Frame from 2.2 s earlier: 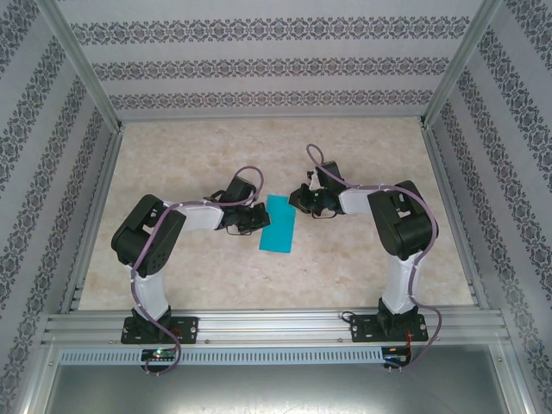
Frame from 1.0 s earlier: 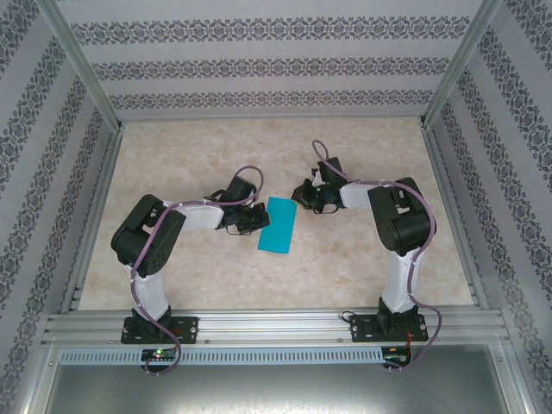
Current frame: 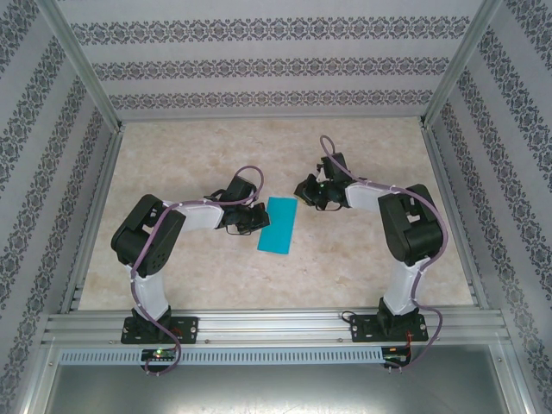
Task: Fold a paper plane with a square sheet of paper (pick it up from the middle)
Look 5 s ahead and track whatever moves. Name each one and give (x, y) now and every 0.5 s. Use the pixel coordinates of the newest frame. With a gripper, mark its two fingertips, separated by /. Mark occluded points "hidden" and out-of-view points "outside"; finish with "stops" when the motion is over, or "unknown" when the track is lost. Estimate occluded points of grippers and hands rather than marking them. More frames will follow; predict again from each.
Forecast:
robot's right gripper: (295, 195)/(297, 196) (295, 201)/(296, 202) (290, 198)/(291, 199) (286, 235)/(288, 236) (282, 234)/(283, 235) (282, 252)/(283, 253) (282, 217)/(284, 218) (281, 219)/(282, 221) (281, 198)/(283, 199) (283, 204)/(284, 206) (280, 201)/(282, 202)

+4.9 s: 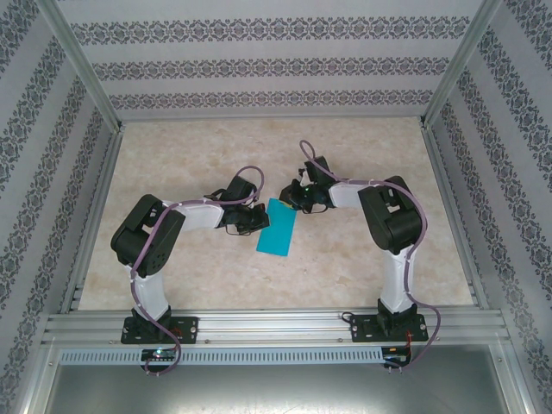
robot's left gripper: (267, 226)/(268, 226) (268, 225)/(268, 225) (259, 208)/(265, 206) (255, 217)/(263, 215) (257, 222)/(264, 219) stops
robot's right gripper: (280, 200)/(282, 202) (283, 194)/(287, 197) (282, 222)/(289, 226) (282, 231)/(290, 234) (287, 231)/(295, 235) (289, 230)/(296, 234) (287, 219)/(294, 223) (279, 210)/(285, 213) (287, 206)/(294, 211) (283, 222)/(291, 227) (283, 223)/(291, 227)

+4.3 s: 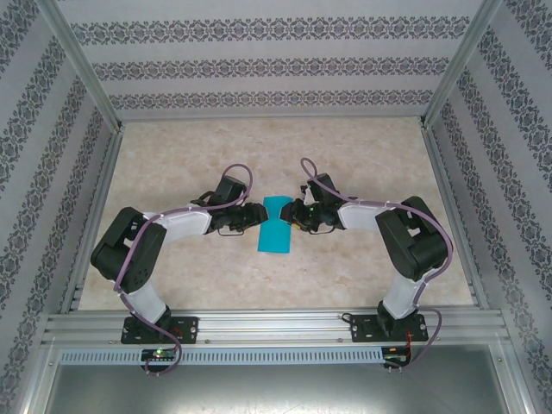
robot's left gripper: (255, 223)/(266, 218) (256, 225)/(267, 220) (258, 228)/(269, 223) (263, 227)/(271, 223) (263, 224)/(272, 220) (264, 218)/(273, 214) (267, 221)/(274, 217) (270, 218)/(275, 216) stops
robot's right gripper: (281, 218)/(289, 222) (283, 223)/(291, 227) (283, 223)/(291, 227) (283, 223)/(291, 227) (283, 223)/(290, 227) (283, 223)/(290, 228) (283, 221)/(291, 226) (278, 223)/(287, 223) (275, 241)/(286, 235) (270, 245)/(280, 236) (262, 250)/(272, 239)

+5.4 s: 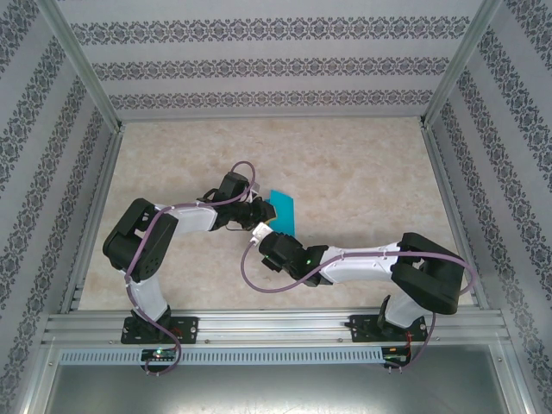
teal folded paper sheet: (279, 223) (279, 223) (276, 221) (279, 221) (279, 220) (279, 219) (276, 215) (265, 212) (254, 218) (254, 229) (253, 230)
robot's left gripper: (274, 219)/(277, 217) (271, 216)/(276, 212) (265, 214)/(275, 208) (276, 212)/(277, 212) (280, 208)/(280, 208) (279, 209)/(280, 208) (263, 209)/(275, 203) (216, 205)/(234, 197) (215, 214)/(227, 208) (225, 226)/(230, 223) (240, 231)/(242, 229)
robot's right gripper: (269, 246)/(272, 242) (270, 239)/(270, 239) (267, 238)/(267, 238) (273, 238)/(280, 233) (264, 247)/(277, 233) (275, 235)/(278, 231) (279, 231)/(279, 231) (270, 200)/(270, 200) (265, 220)/(265, 220) (248, 233)/(248, 233) (251, 237)/(251, 237)

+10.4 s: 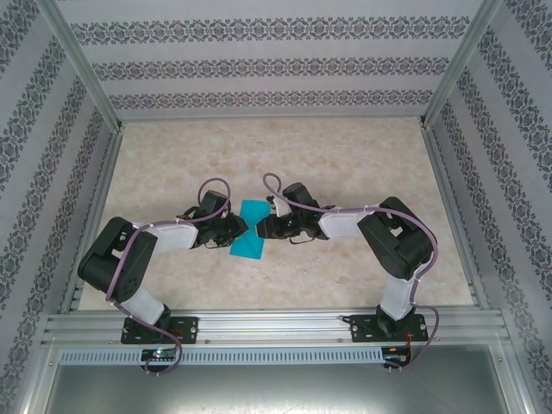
robot's left gripper: (242, 233)/(246, 230) (242, 233)/(246, 230) (241, 229)/(247, 224) (237, 238)/(240, 236) (239, 246)/(242, 244) stops

